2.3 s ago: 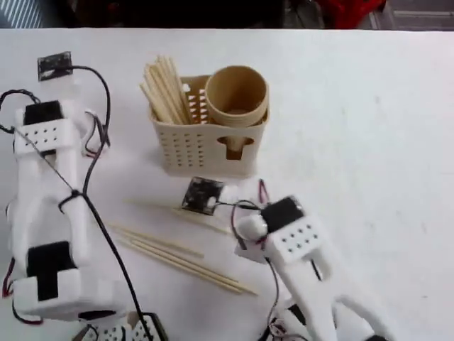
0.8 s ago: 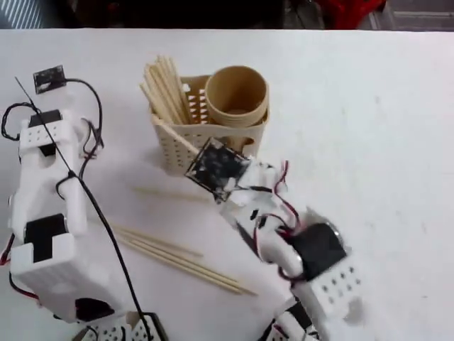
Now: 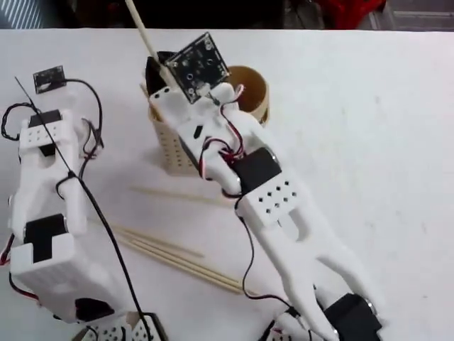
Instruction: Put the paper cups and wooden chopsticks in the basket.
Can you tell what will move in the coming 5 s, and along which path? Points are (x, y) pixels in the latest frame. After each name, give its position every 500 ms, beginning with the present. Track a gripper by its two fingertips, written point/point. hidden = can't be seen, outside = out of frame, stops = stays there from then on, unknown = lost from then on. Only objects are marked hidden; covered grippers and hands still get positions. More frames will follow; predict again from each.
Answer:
wooden chopstick: (156, 57) (172, 99) (172, 104) stops
wooden chopstick: (145, 237) (145, 237) (145, 237) (145, 237) (145, 237) (147, 229) (148, 225) (148, 225) (146, 225) (144, 224) (147, 214)
wooden chopstick: (177, 256) (177, 256) (177, 256) (177, 256) (177, 256) (180, 250) (180, 250) (180, 250) (179, 249) hidden (192, 222)
wooden chopstick: (194, 267) (194, 267) (194, 267) hidden hidden (196, 264) (196, 264) (196, 264) (196, 262) hidden (207, 228)
wooden chopstick: (179, 265) (179, 265) (179, 265) hidden hidden (176, 270) hidden (176, 270) (176, 270) hidden (185, 239)
left gripper: (70, 138)/(82, 136) (71, 139)/(84, 138) (67, 139)/(79, 137) (50, 144)/(63, 140) (38, 148)/(50, 143) (38, 148)/(50, 143) (37, 148)/(49, 143) (23, 155)/(35, 149) outside outside outside
right gripper: (150, 57)/(160, 52) (186, 81)/(215, 73) (195, 226)/(201, 200) (175, 246)/(175, 221) (167, 278)/(162, 254) (187, 237)/(187, 220) (183, 271)/(181, 252) (179, 282)/(176, 264) (171, 282)/(170, 266) (169, 268)/(170, 253) (185, 235)/(189, 222)

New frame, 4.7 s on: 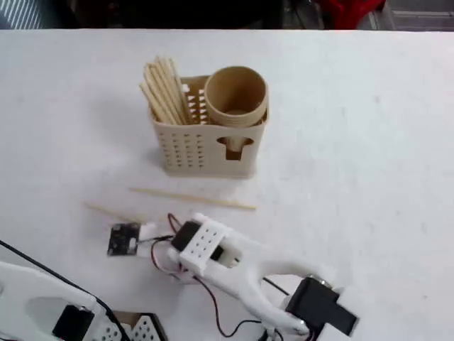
wooden chopstick: (143, 224) (150, 207) (150, 207) (150, 207) hidden (150, 207) (150, 209) hidden hidden hidden (150, 214)
wooden chopstick: hidden (192, 222) (192, 222) (192, 222) (192, 222) (192, 222) (192, 223) (193, 219) (195, 209) (206, 188) (216, 130)
wooden chopstick: hidden (207, 228) (207, 228) (207, 228) (207, 228) (207, 228) (207, 230) (206, 220) (210, 206) (226, 182) (239, 116)
left gripper: outside outside outside (52, 171)/(69, 179) (139, 191)/(144, 221) (178, 202)/(178, 235) (184, 211)/(184, 236) (186, 211)/(186, 227) (190, 204)/(190, 212) (198, 184)/(198, 192) (207, 125)/(210, 134)
right gripper: (171, 259)/(172, 244) (194, 219)/(201, 207) (228, 205)/(237, 195) (252, 235)/(259, 224) (310, 241)/(319, 237) (333, 244)/(343, 242) stops

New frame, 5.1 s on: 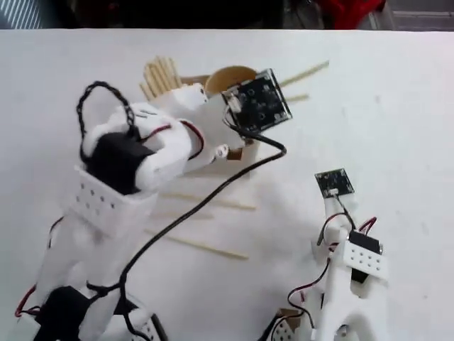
wooden chopstick: (150, 214) (151, 222) stops
wooden chopstick: (216, 116) (191, 93) (183, 91) (181, 94) (183, 101) (183, 95) (184, 84) (177, 79) (166, 77) (155, 75) (147, 94)
wooden chopstick: (241, 101) (193, 197) (195, 227) (207, 237) stops
left gripper: (209, 111)/(212, 120) (197, 52)/(206, 57) (184, 51)/(195, 54) (175, 65)/(186, 67) (179, 85)/(190, 87) (180, 89)/(191, 91) (179, 88)/(191, 91) (172, 72)/(184, 75) (160, 45)/(173, 47) (148, 18)/(162, 20) (130, 0)/(157, 0)

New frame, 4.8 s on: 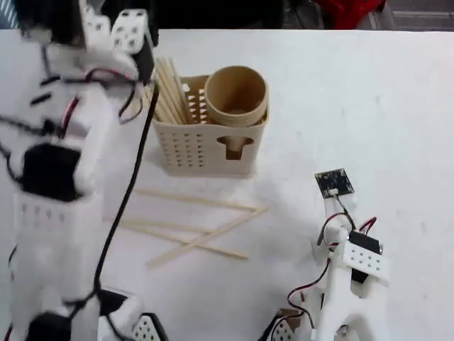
wooden chopstick: (151, 223) (151, 223) (151, 223) (151, 223) (151, 223) (151, 223) (151, 223) (151, 223) (150, 228) (148, 233) (148, 237)
wooden chopstick: (147, 94) hidden hidden hidden hidden (169, 128) stops
wooden chopstick: (207, 237) (207, 237) (207, 237) (207, 237) (207, 237) (207, 237) (207, 237) (200, 232) (201, 207) (203, 177) (201, 122)
left gripper: (117, 0)/(148, 0) (150, 0)/(171, 0) (180, 0)/(189, 0) (165, 20)/(178, 21) (150, 40)/(167, 42) (136, 86)/(157, 93) (182, 186)/(194, 215) (193, 221)/(198, 240) (195, 202)/(199, 214) (197, 174)/(202, 183) (203, 101)/(210, 108)
right gripper: (333, 244)/(343, 242) (333, 244)/(343, 242) (333, 244)/(343, 242) (333, 244)/(343, 242) (333, 244)/(343, 242) (333, 244)/(343, 242) (333, 244)/(343, 242) (332, 245)/(342, 243) (331, 247)/(340, 245) (330, 250)/(339, 248) (328, 252)/(338, 250)

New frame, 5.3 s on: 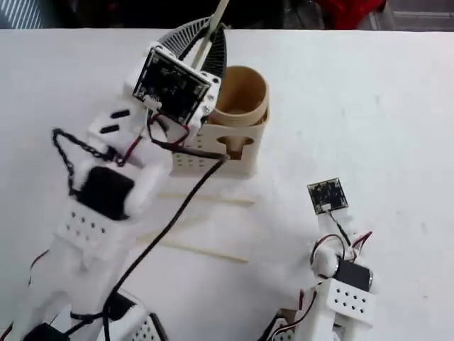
wooden chopstick: (192, 198) (192, 198) (192, 198) (192, 198) (192, 198) (192, 198) (190, 195) (186, 185) (189, 189) stops
wooden chopstick: (148, 237) (148, 237) (148, 237) (148, 237) (148, 237) (149, 235) (156, 222) (176, 195) (204, 188) (193, 86) (182, 53)
wooden chopstick: (195, 65) (178, 64) (184, 93) (186, 105) (186, 105) (186, 105) (186, 105) (186, 103) (186, 105) hidden (186, 105)
wooden chopstick: (184, 247) (184, 247) (184, 247) (184, 247) (184, 247) (182, 243) (176, 220) (188, 196) (214, 205) (219, 207) (219, 207)
left gripper: (211, 18)/(221, 24) (177, 52)/(185, 53) (157, 54)/(179, 57) (152, 93)/(176, 106) (157, 158)/(175, 186) (162, 212)/(174, 246) (170, 215)/(174, 225) (182, 186)/(185, 196) (201, 182)/(203, 191) (198, 71)/(205, 80) (187, 14)/(196, 16)

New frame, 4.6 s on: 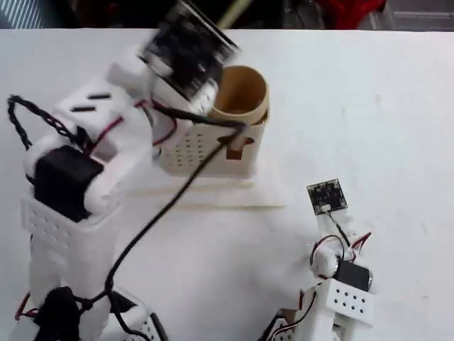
wooden chopstick: (189, 61) (185, 61) (204, 101) stops
wooden chopstick: (219, 207) (219, 207) (219, 207) (219, 207) (219, 207) (219, 207) (219, 207) (219, 207) (219, 206) (211, 128) (186, 59)
left gripper: (196, 44)/(204, 52) (183, 19)/(196, 22) (164, 47)/(191, 55) (173, 100)/(192, 116) (182, 154)/(192, 178) (188, 197)/(193, 225) (191, 197)/(194, 217) (205, 202)/(206, 212) (205, 202)/(206, 211) (200, 129)/(205, 136) (180, 55)/(189, 58)

